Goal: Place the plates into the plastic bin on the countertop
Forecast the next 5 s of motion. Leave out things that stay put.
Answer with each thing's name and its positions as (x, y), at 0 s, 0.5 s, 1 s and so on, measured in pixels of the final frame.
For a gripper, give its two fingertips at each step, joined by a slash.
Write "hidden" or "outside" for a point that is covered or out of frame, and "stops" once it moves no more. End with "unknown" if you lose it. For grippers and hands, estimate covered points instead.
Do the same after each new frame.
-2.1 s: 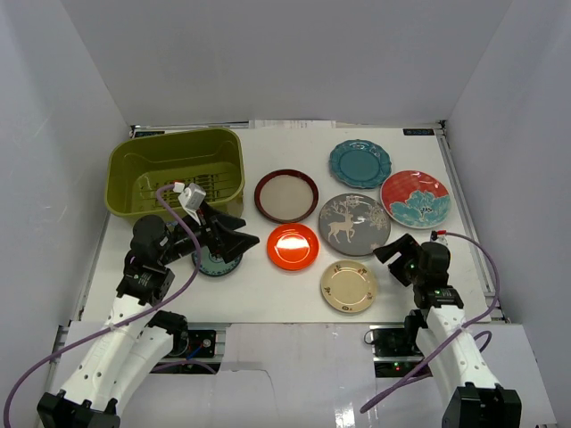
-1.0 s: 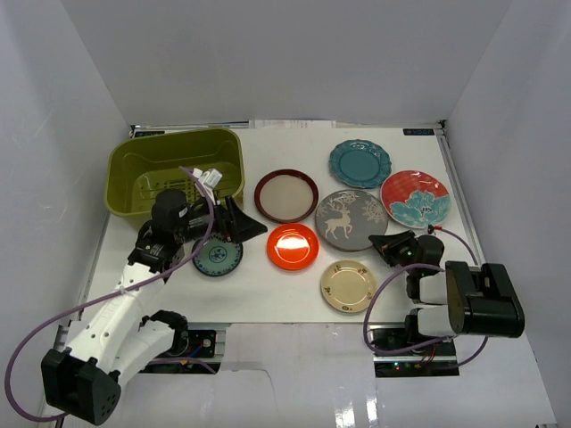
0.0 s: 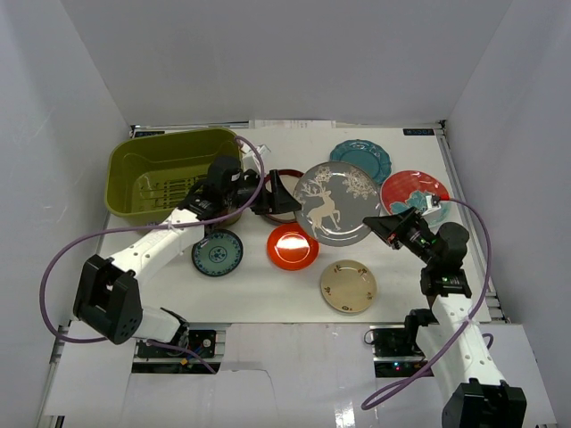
grey reindeer plate: (337, 203) (329, 211) (321, 213) (240, 182) (182, 165) (184, 179) (188, 187) (185, 191) stops
cream plate with dark red rim: (286, 196) (286, 196) (286, 196) (286, 196) (286, 196) (286, 196) (286, 196) (286, 196) (282, 191) (303, 170) (302, 182)
robot's left gripper: (287, 206)/(301, 206) (303, 205)/(303, 205) (297, 205)/(297, 205) (184, 151)/(184, 151) (164, 181)/(164, 181) (169, 187)/(169, 187) (161, 193)/(174, 171) (142, 186)/(159, 164) (216, 156)/(239, 146) (245, 164)/(271, 160) (258, 175)/(276, 172)
robot's right gripper: (365, 218)/(365, 218) (355, 227)/(355, 227) (351, 224)/(356, 232) (351, 231)/(358, 236) (347, 232)/(358, 237) (331, 216)/(344, 222) (320, 197)/(334, 206) (309, 192)/(319, 202) (309, 197)/(309, 197) (332, 177)/(332, 178) (333, 185)/(333, 185)

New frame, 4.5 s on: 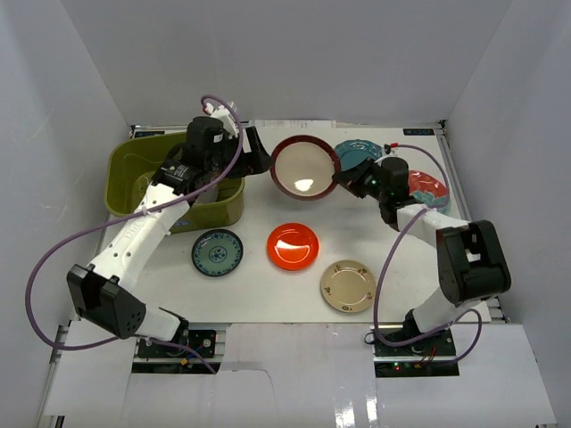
cream plate with dark red rim: (305, 168) (302, 184) (304, 190) (300, 196) (293, 198) (284, 198) (227, 169) (198, 179) (183, 185) (183, 186) (180, 190)
robot's left gripper: (246, 165)/(272, 161) (261, 174)/(275, 172) (276, 175)/(276, 175) (270, 184)/(270, 184) (274, 187)/(276, 186) (262, 182)/(263, 182) (147, 155)/(148, 153) (154, 180)/(155, 179) (154, 188)/(160, 177) (147, 187)/(159, 165) (154, 173)/(171, 154)
robot's right gripper: (334, 176)/(334, 176) (333, 186)/(333, 186) (334, 191)/(335, 192) (331, 189)/(332, 190) (326, 195)/(327, 195) (326, 189)/(332, 197) (332, 208)/(343, 211) (333, 215)/(346, 218) (337, 216)/(351, 220) (367, 212)/(368, 213) (416, 209)/(424, 227)

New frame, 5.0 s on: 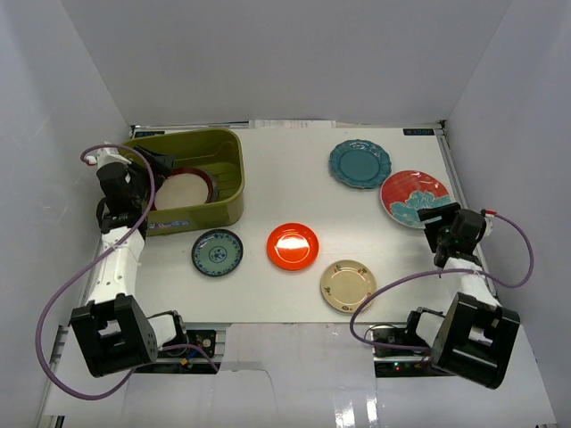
red plate with teal flower: (416, 199) (416, 197) (421, 207) (367, 184) (339, 186) (304, 176) (252, 178) (199, 181) (184, 184) (178, 189) (177, 190)
robot's left gripper: (156, 175)/(172, 157) (227, 173)/(245, 167) (278, 186)/(296, 185) (305, 192)/(322, 186) (315, 190)/(316, 190) (281, 180)/(282, 180) (164, 160)/(165, 159) (173, 192)/(174, 190) (156, 198)/(172, 176) (144, 196)/(166, 177) (170, 175)/(193, 161)
robot's right gripper: (420, 211)/(427, 230) (420, 220)/(420, 225) (428, 226)/(428, 227) (385, 202)/(385, 202) (361, 205)/(362, 206) (353, 192)/(361, 203) (342, 202)/(352, 209) (341, 204)/(352, 213) (360, 190)/(373, 206) (376, 180)/(381, 195) (373, 180)/(373, 180)

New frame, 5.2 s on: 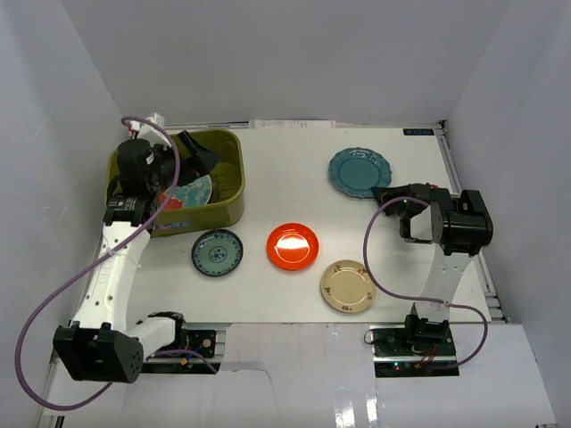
teal scalloped plate: (360, 173) (332, 176) (312, 184) (257, 165) (200, 159) (192, 181) (188, 184) (180, 187) (175, 189) stops
robot's left gripper: (198, 165)/(221, 155) (272, 170)/(292, 164) (289, 174)/(289, 174) (253, 162)/(254, 162) (159, 164)/(160, 164) (166, 186)/(168, 181) (152, 182)/(165, 161) (172, 181)/(188, 168) (188, 249)/(200, 236) (191, 284)/(203, 265) (197, 269)/(202, 261)
robot's right gripper: (373, 188)/(374, 189) (358, 185)/(358, 185) (333, 200)/(333, 201) (331, 199)/(333, 208) (326, 217)/(338, 220) (325, 226)/(339, 228) (328, 229)/(343, 230) (335, 234)/(343, 235) (338, 246)/(345, 245) (344, 257)/(361, 260) (367, 258)/(387, 265)

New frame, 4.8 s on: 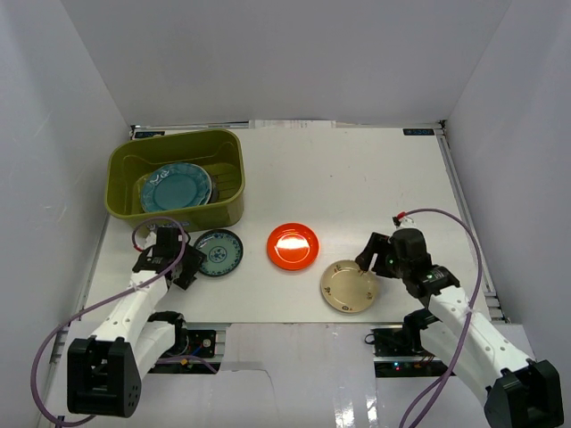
small blue patterned plate: (217, 252) (223, 250) (239, 243) (243, 207) (217, 157) (182, 175) (182, 187) (175, 187) stops
small beige plate: (348, 286) (348, 286) (344, 281) (341, 272) (344, 267) (341, 253) (330, 224) (271, 191) (209, 176) (181, 184) (171, 185)
robot's left gripper: (194, 277)/(204, 260) (201, 265)/(202, 264) (220, 267)/(221, 266) (233, 209)/(233, 208) (180, 164)/(180, 163) (165, 191)/(166, 191) (160, 201)/(173, 180) (169, 172)/(184, 153) (190, 123)/(211, 115) (197, 136)/(218, 127) (252, 209)/(273, 204)
robot's right gripper: (357, 259)/(376, 263) (363, 270)/(381, 278) (365, 277)/(368, 279) (367, 272)/(367, 272) (370, 264)/(370, 264) (367, 248)/(367, 248) (360, 222)/(361, 222) (295, 172)/(296, 172) (221, 155)/(221, 155) (194, 164)/(212, 163) (290, 178)/(290, 178)

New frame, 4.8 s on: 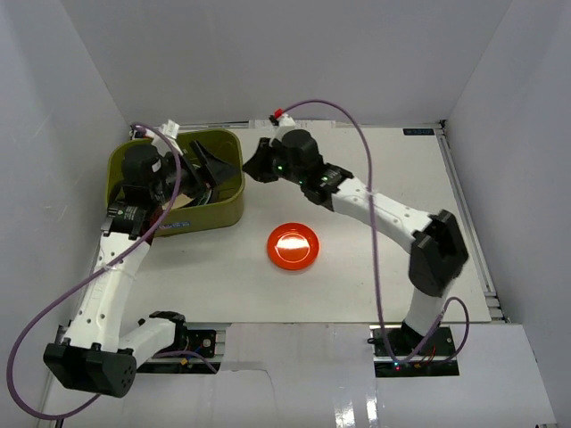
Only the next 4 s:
small orange plate: (293, 246) (293, 246) (293, 246) (293, 241) (241, 174) (198, 160) (179, 182) (171, 184) (170, 184)
robot's left gripper: (220, 178)/(238, 168) (250, 255)/(270, 249) (263, 255)/(272, 252) (272, 245)/(272, 245) (257, 175)/(257, 175) (150, 177)/(150, 177) (155, 197)/(163, 186) (152, 174)/(170, 153) (218, 180)/(235, 182)
robot's right gripper: (243, 167)/(245, 166) (339, 236)/(340, 236) (341, 256)/(341, 256) (342, 255)/(342, 255) (344, 250)/(344, 250) (343, 253)/(343, 253) (342, 249)/(342, 249) (339, 226)/(354, 224) (385, 189)/(415, 191)

